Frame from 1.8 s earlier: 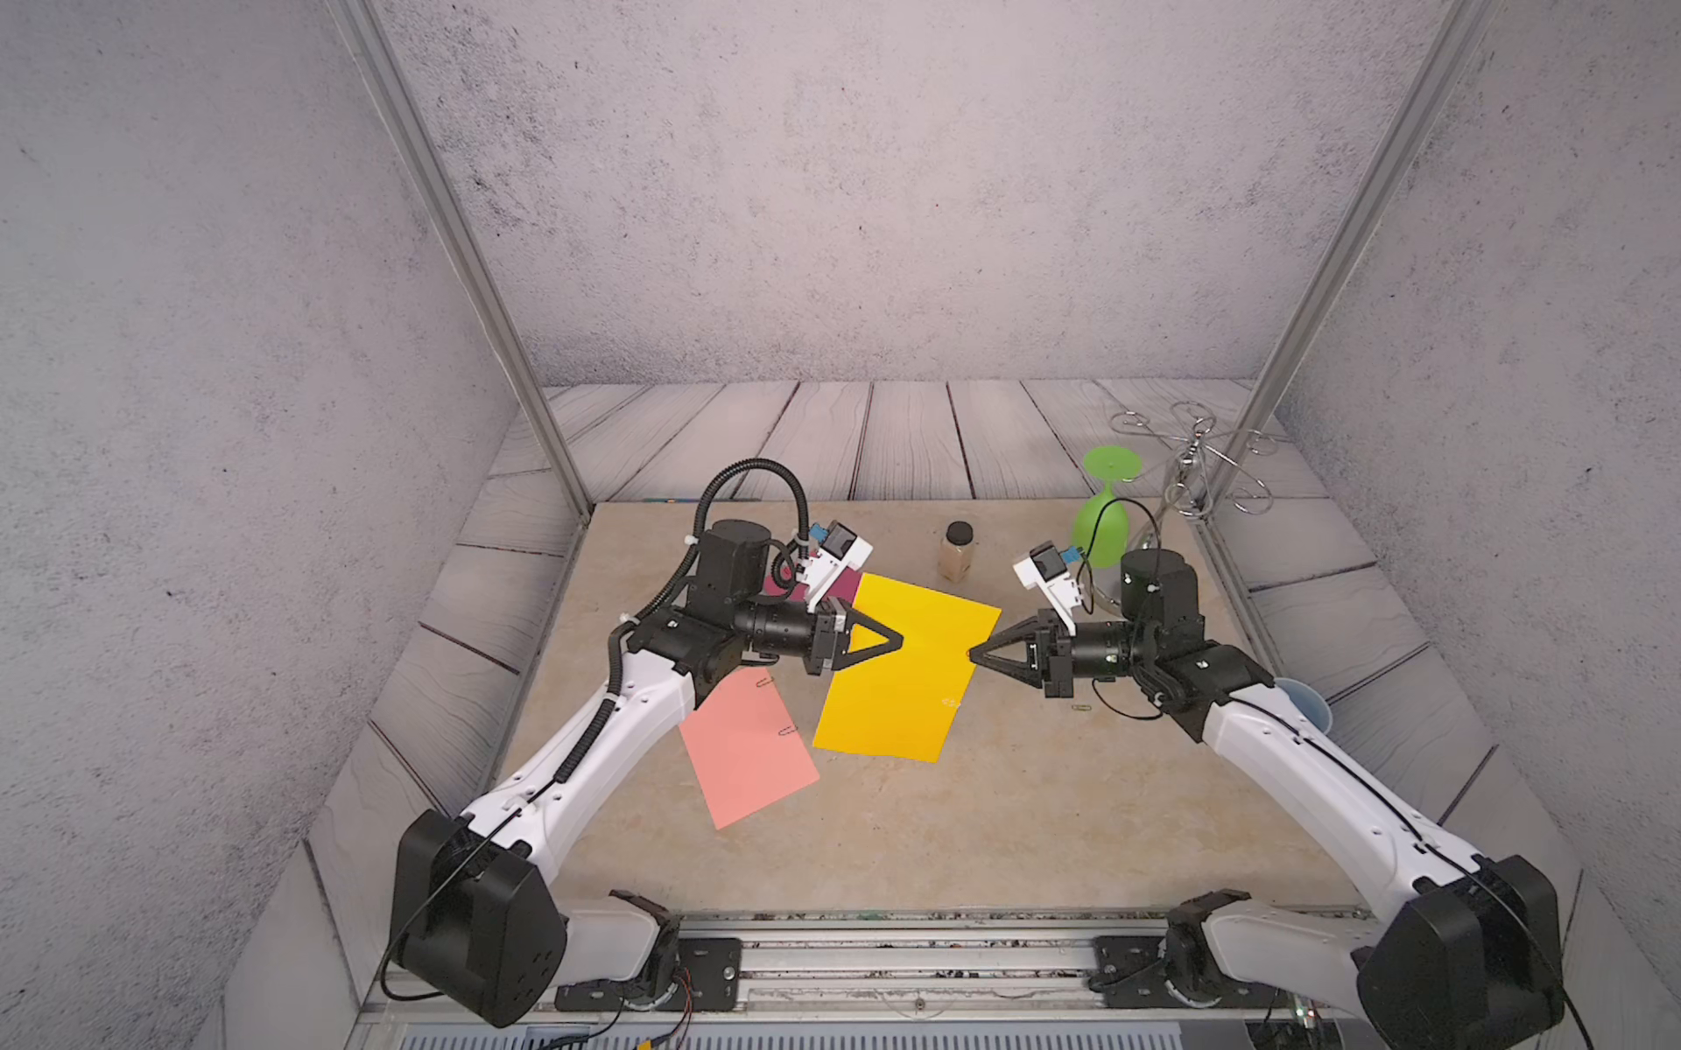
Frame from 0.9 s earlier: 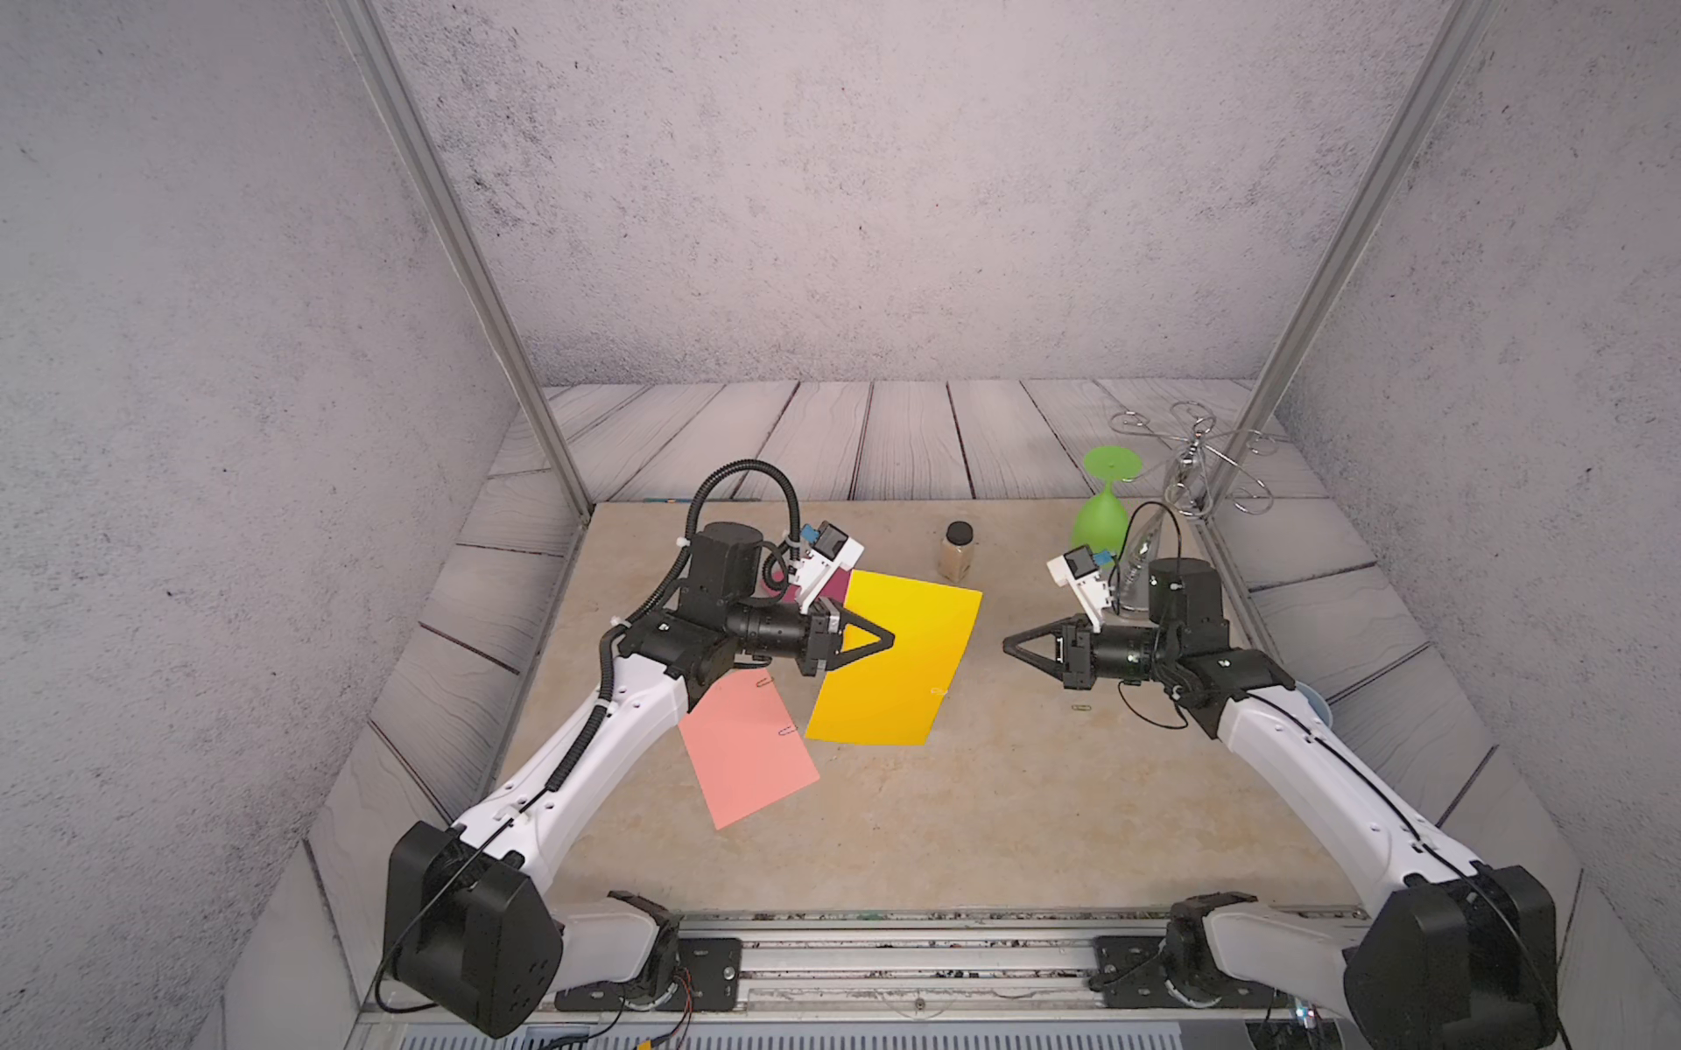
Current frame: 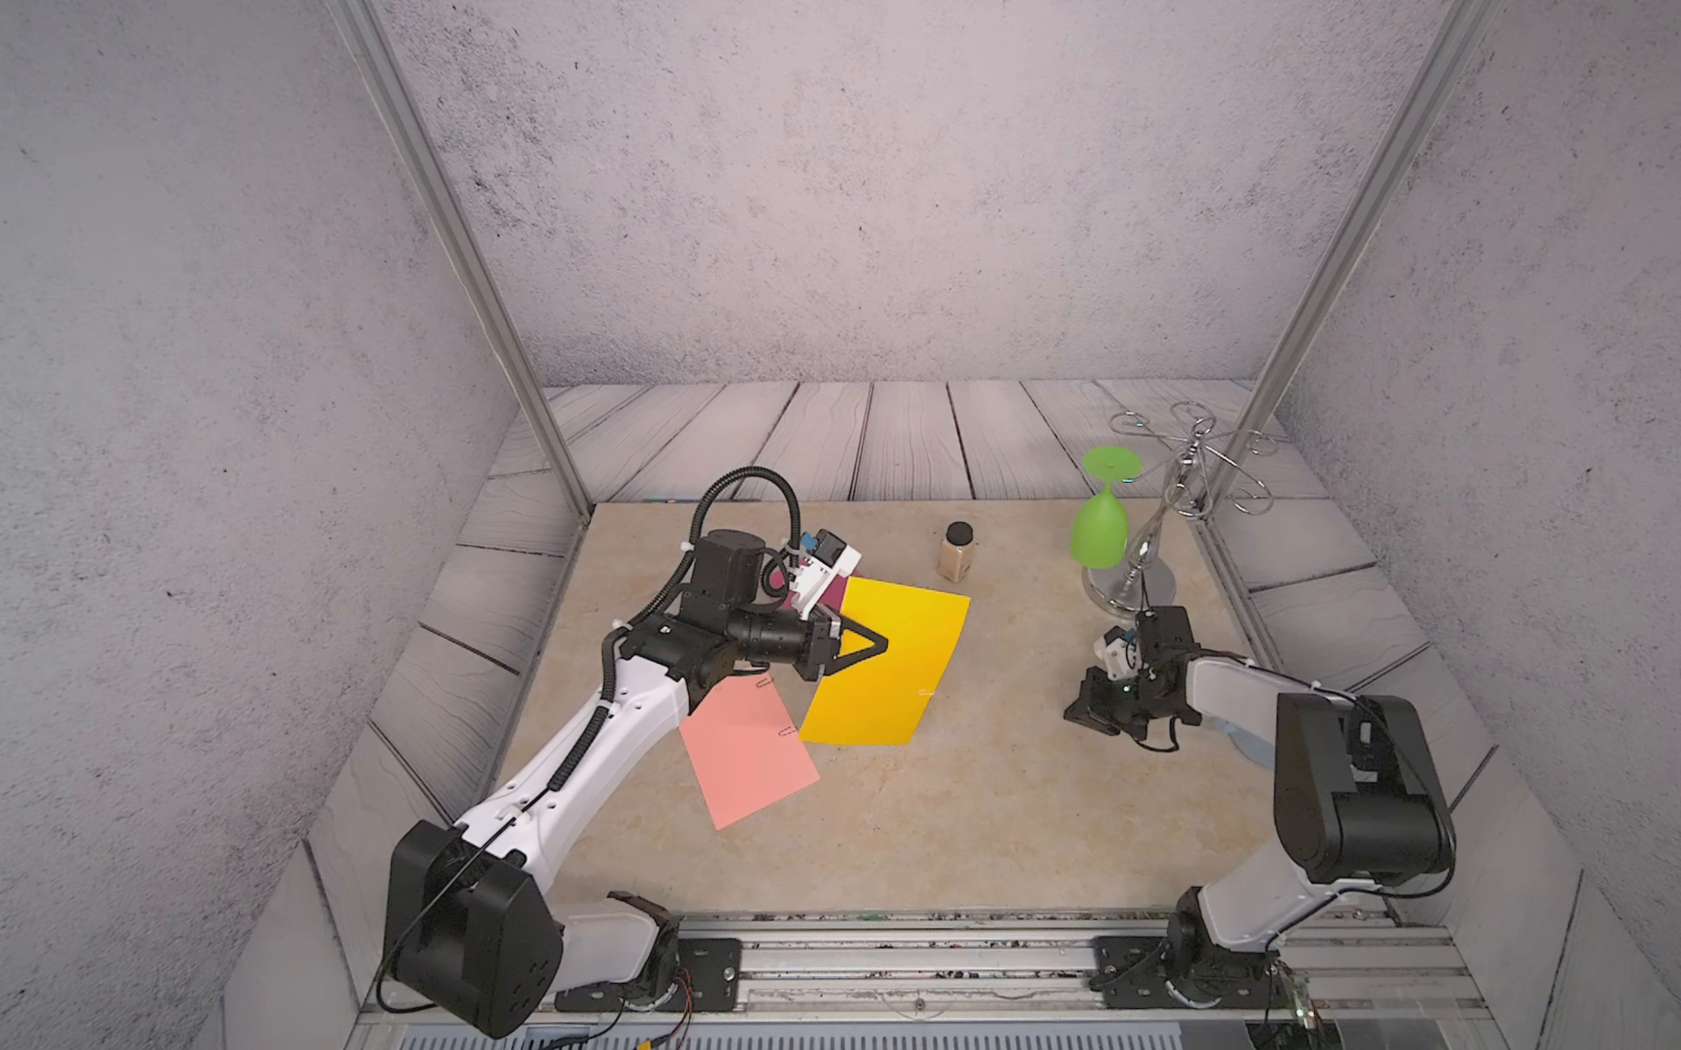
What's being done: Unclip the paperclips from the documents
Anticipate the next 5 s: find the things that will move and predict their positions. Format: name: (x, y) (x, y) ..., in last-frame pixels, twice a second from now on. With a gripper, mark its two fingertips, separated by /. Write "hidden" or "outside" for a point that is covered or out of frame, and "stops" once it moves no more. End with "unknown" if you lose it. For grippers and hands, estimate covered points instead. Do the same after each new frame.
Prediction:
yellow paper sheet: (885, 661) (885, 664) (889, 663) (910, 654) (935, 654) (940, 655) (940, 661) (948, 646) (951, 635) (944, 629) (937, 627)
white paperclip: (925, 696) (925, 698) (930, 697) (954, 690) (982, 693) (988, 695) (990, 703) (995, 685) (1001, 677) (991, 677) (980, 673)
robot's left gripper: (885, 642)/(886, 643) (885, 644)/(885, 644) (886, 644)/(886, 644) (908, 630)/(909, 631) (936, 632)/(936, 632) (937, 633)/(937, 634) (934, 632)/(938, 638) (926, 633)/(932, 641) stops
robot's right gripper: (1067, 715)/(1067, 716) (1069, 713)/(1085, 722) (1057, 697)/(1086, 709) (1002, 667)/(1022, 652) (979, 655)/(986, 632) (981, 645)/(982, 640) (979, 642)/(979, 642) (989, 626)/(989, 625) (992, 616)/(992, 615) (989, 641)/(990, 626) (988, 665)/(988, 655)

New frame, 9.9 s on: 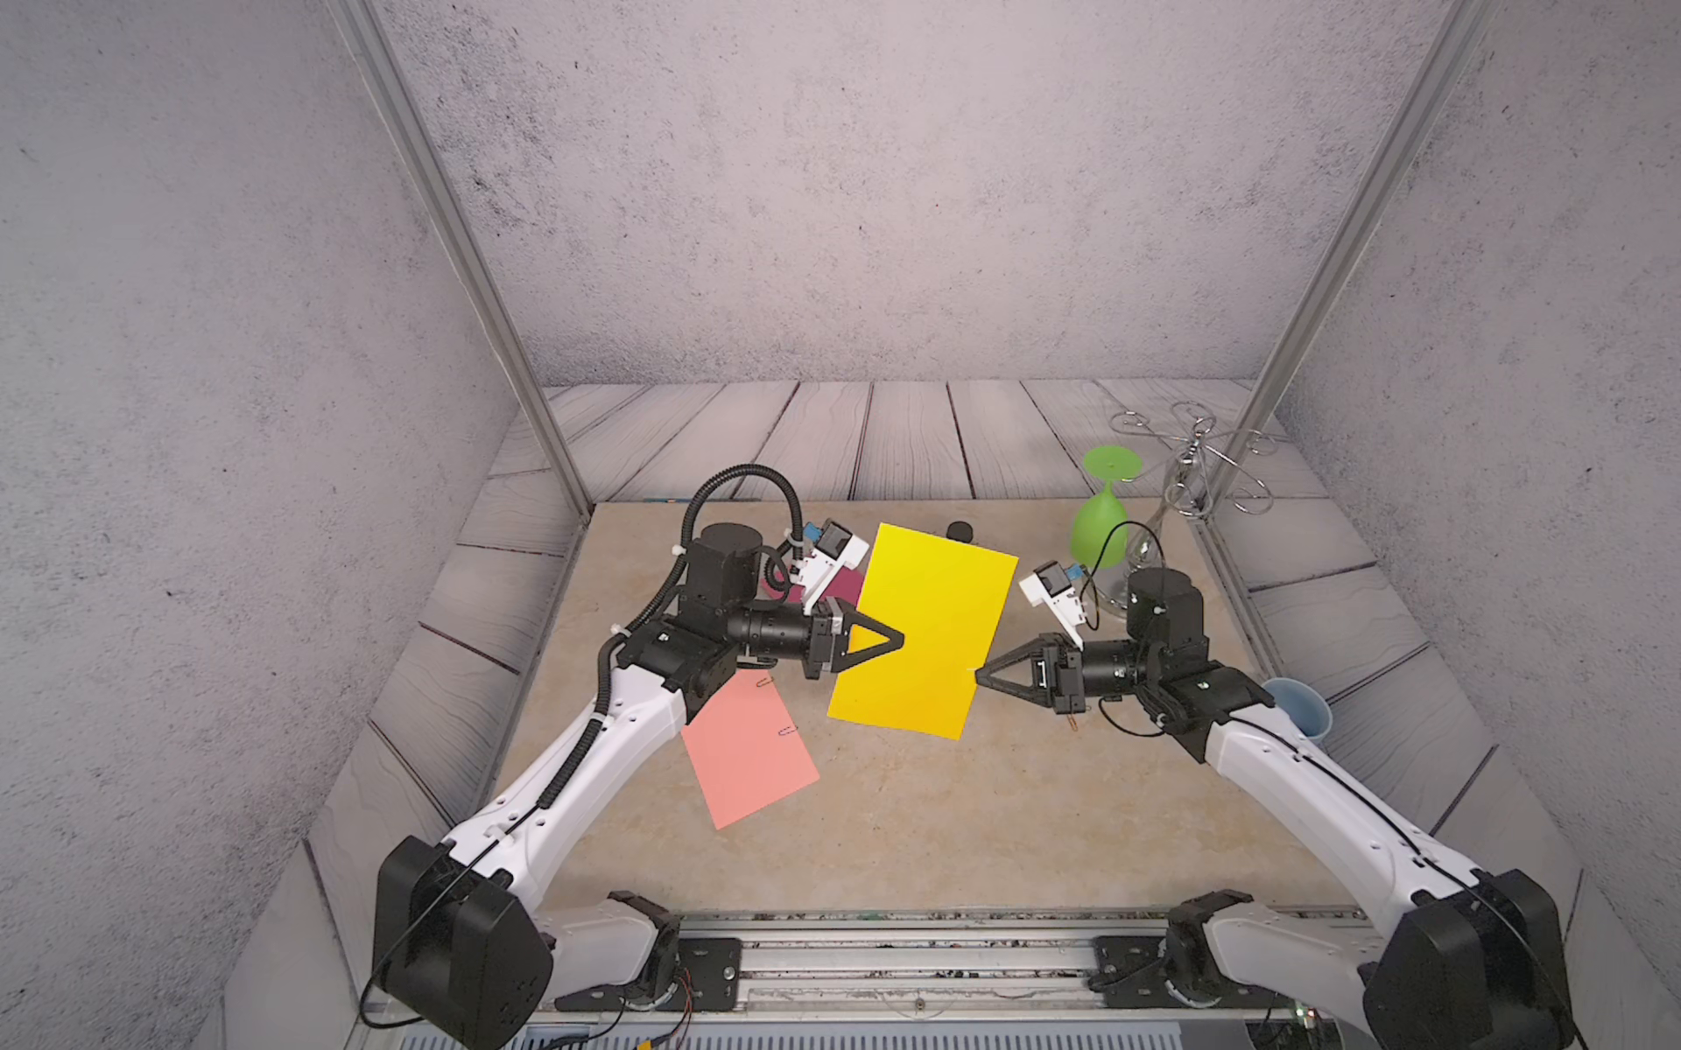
yellow paper sheet: (922, 630) (920, 628) (914, 626) (907, 625) (901, 626) (897, 626) (912, 627) (946, 632) (973, 638) (978, 649) (982, 659)
white paperclip: (972, 677) (974, 675) (988, 678) (1009, 682) (1049, 721) (1073, 748) stops
robot's left gripper: (901, 637)/(902, 638) (901, 637)/(901, 638) (899, 636)/(900, 637) (894, 633)/(894, 634) (888, 637)/(888, 638) (886, 636)/(887, 636) (891, 634)/(892, 634) (947, 638)/(947, 638) (969, 639)/(970, 639) (964, 637)/(970, 637) (929, 643)/(968, 646)
robot's right gripper: (978, 676)/(978, 675) (980, 675)/(980, 674) (983, 673)/(983, 673) (1012, 683)/(1013, 683) (1064, 724)/(1065, 724) (1077, 745)/(1081, 747) (1072, 737)/(1097, 754) (1077, 707)/(1113, 730) (1076, 701)/(1112, 726) stops

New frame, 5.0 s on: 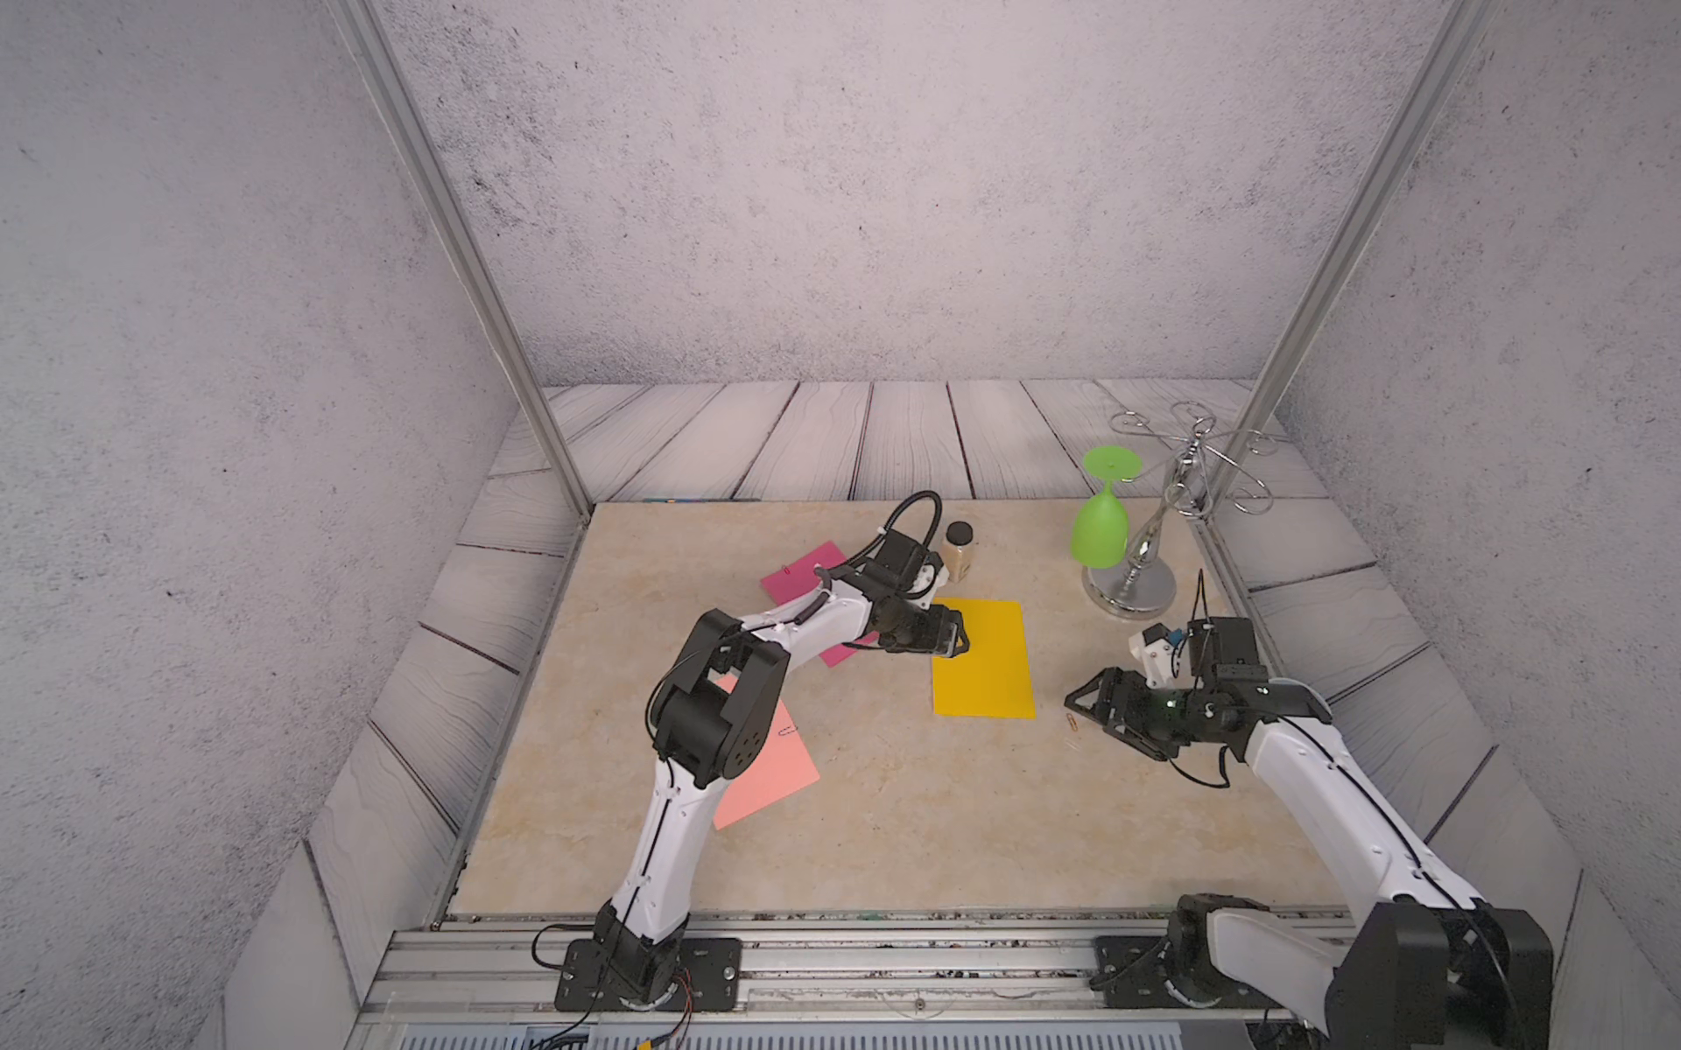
magenta paper sheet: (833, 604) (833, 604) (833, 604) (833, 610) (851, 693) (867, 761) (872, 772) (885, 765) (912, 771) (925, 777) (925, 777)
robot's left gripper: (931, 644)/(970, 647) (866, 622)/(904, 626) (819, 617)/(852, 623) (824, 636)/(853, 643) (840, 724)/(868, 736) (856, 808)/(887, 828) (848, 735)/(881, 745) (854, 743)/(886, 754) (899, 751)/(929, 768) (842, 730)/(876, 737) (838, 751)/(867, 749)
robot's right gripper: (1067, 702)/(1102, 727) (1029, 703)/(1066, 720) (1027, 702)/(1065, 719) (1028, 702)/(1067, 720) (1027, 704)/(1067, 721) (1015, 713)/(1054, 728) (1012, 714)/(1051, 728) (1012, 715)/(1051, 729) (1012, 728)/(1051, 742) (994, 742)/(1027, 752) (968, 751)/(996, 755)

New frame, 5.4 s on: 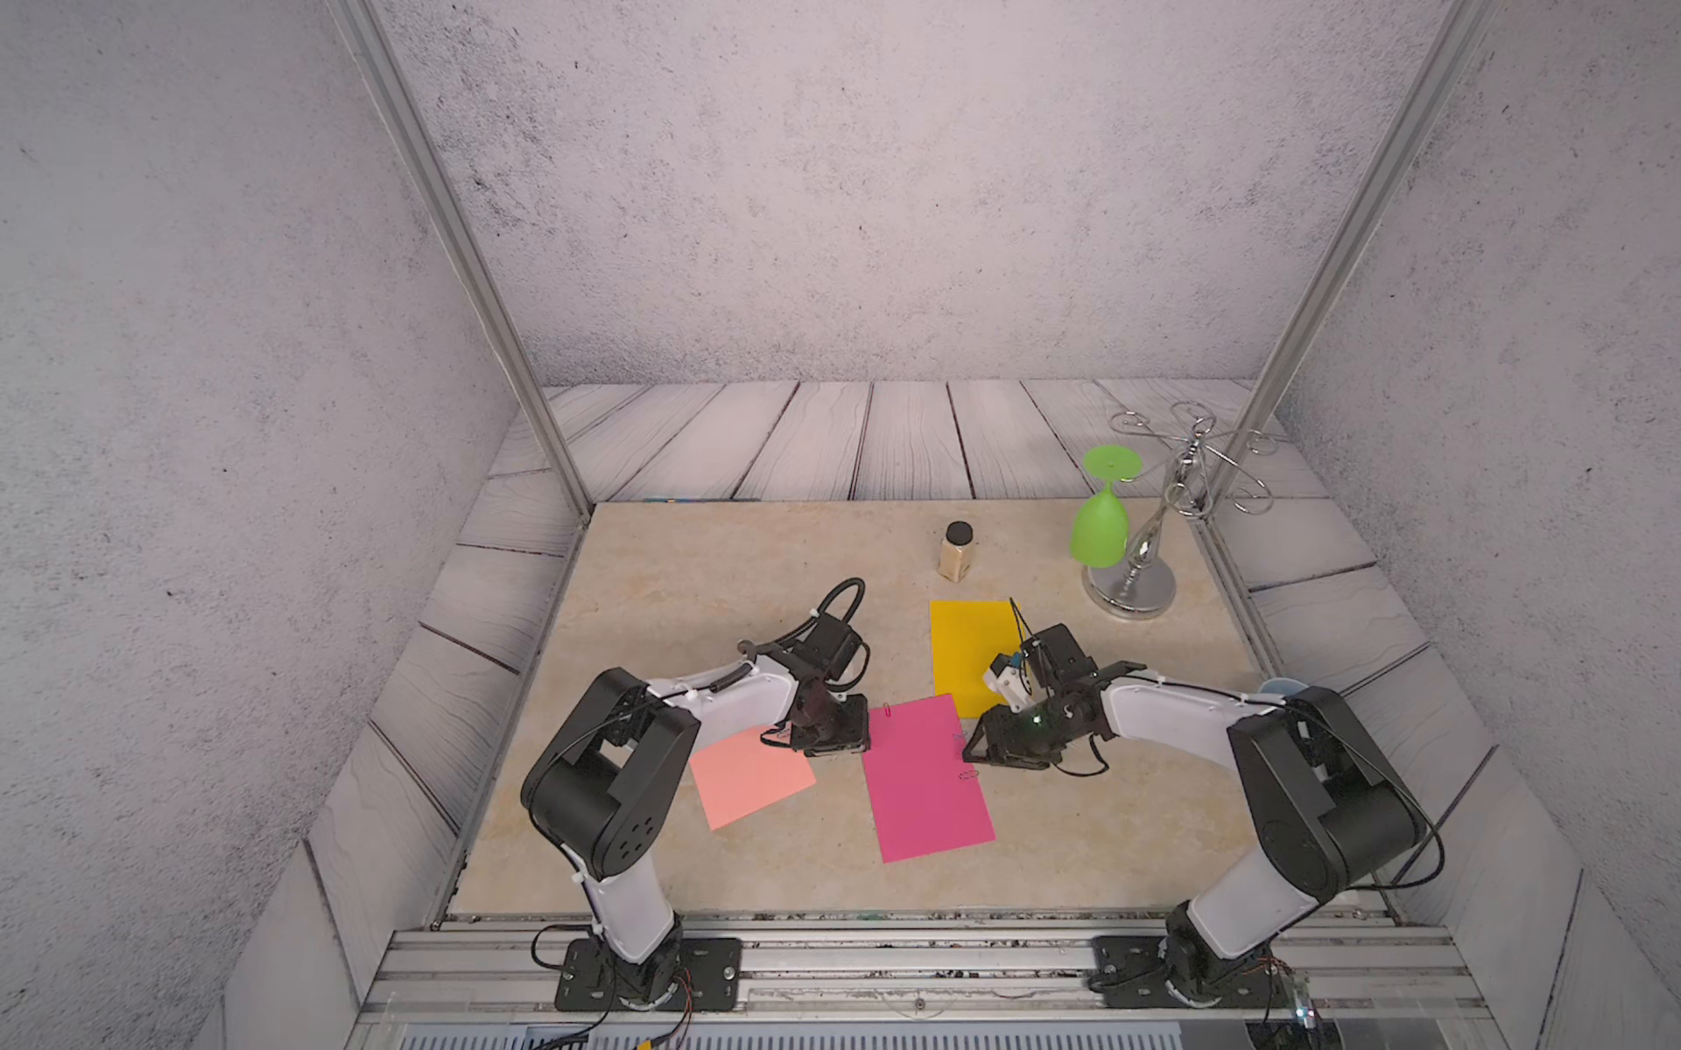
magenta paper sheet: (925, 777) (925, 777) (925, 777) (925, 777) (926, 771) (928, 766) (929, 762) (931, 763) (930, 759) (926, 743) (922, 723)
robot's left gripper: (843, 749)/(869, 746) (855, 748)/(875, 746) (858, 748)/(875, 746) (861, 747)/(877, 745) (864, 746)/(881, 744) (872, 745)/(888, 743) (880, 743)/(896, 741) (882, 743)/(898, 741) (870, 734)/(888, 732) (842, 697)/(869, 691) (851, 678)/(879, 666)
robot's right gripper: (964, 757)/(989, 761) (963, 756)/(982, 759) (961, 755)/(974, 757) (959, 754)/(972, 756) (954, 753)/(967, 755) (938, 746)/(962, 751) (919, 739)/(952, 746) (922, 751)/(944, 755) (929, 750)/(941, 753) (930, 713)/(939, 717) (929, 695)/(936, 699)

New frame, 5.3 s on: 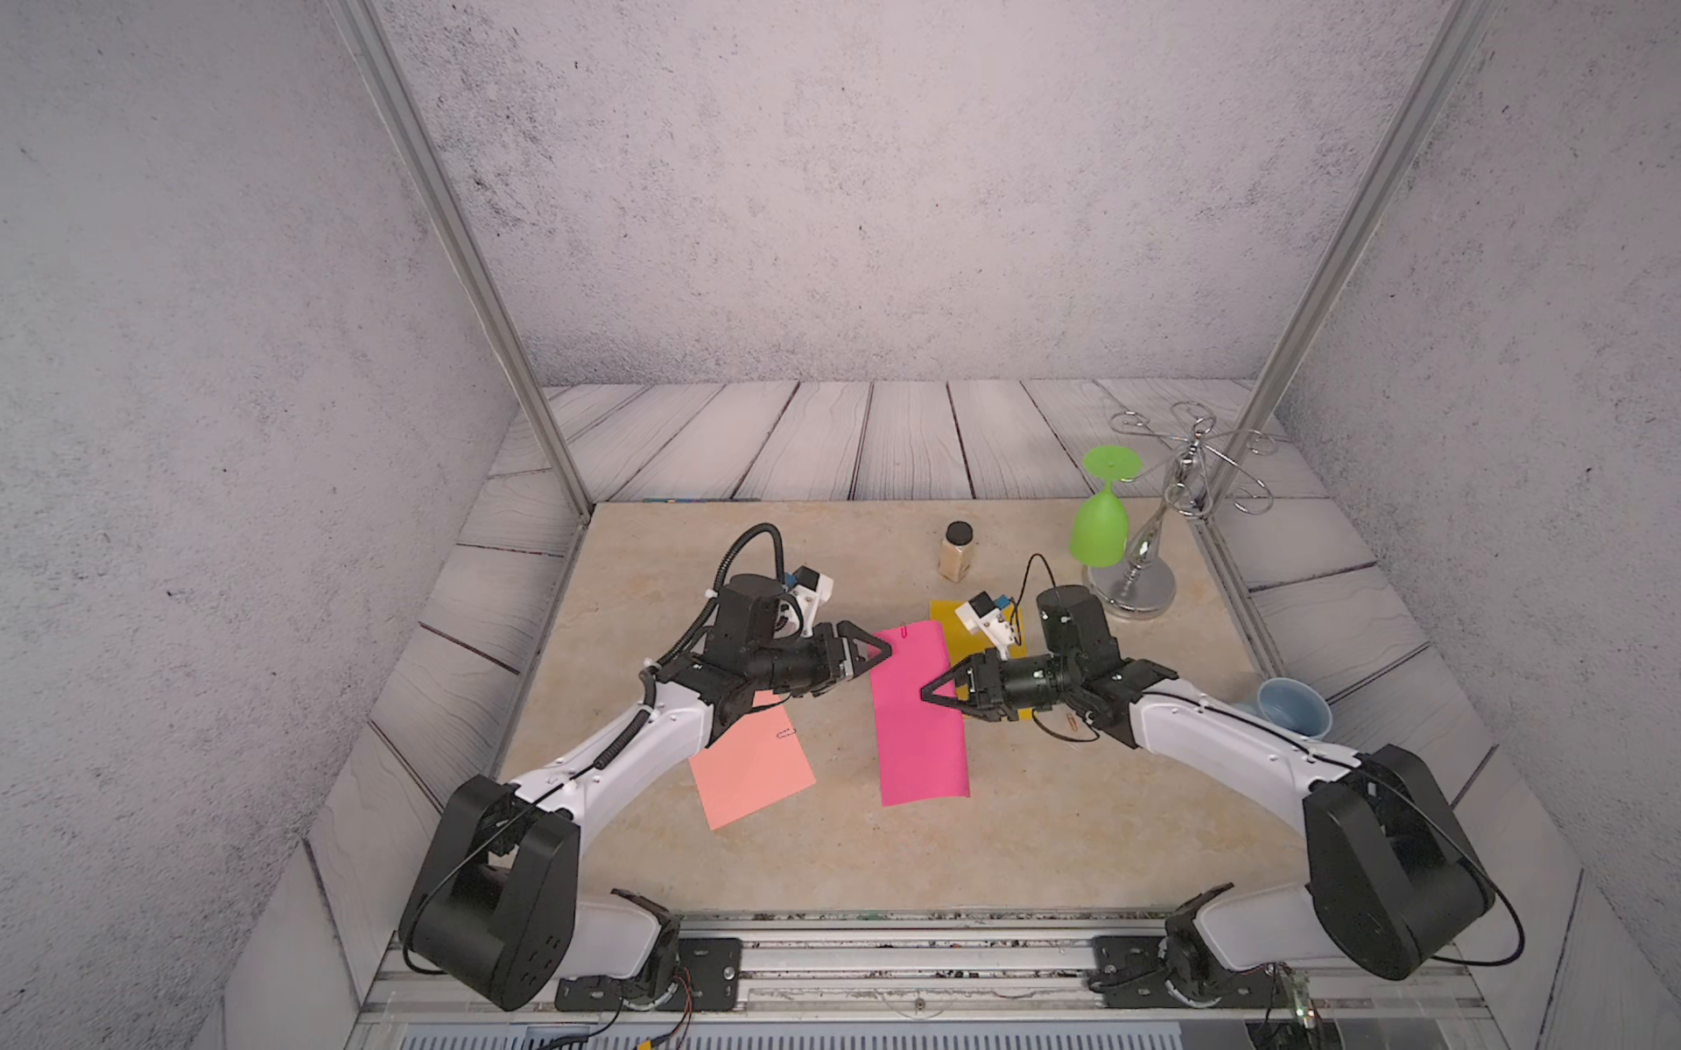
magenta paper sheet: (919, 711) (909, 717) (904, 710) (893, 708) (880, 711) (867, 717) stops
robot's left gripper: (866, 662)/(890, 649) (880, 653)/(893, 645) (883, 659)/(893, 653) (888, 653)/(889, 652) (886, 652)/(887, 652) (878, 670)/(879, 671) (879, 689)/(880, 690) stops
robot's right gripper: (921, 695)/(927, 700) (911, 700)/(917, 704) (904, 686)/(909, 691) (901, 690)/(907, 695) (907, 697)/(931, 699) (948, 697)/(977, 670) (929, 676)/(943, 643) (911, 666)/(913, 649) (903, 665)/(903, 657) stops

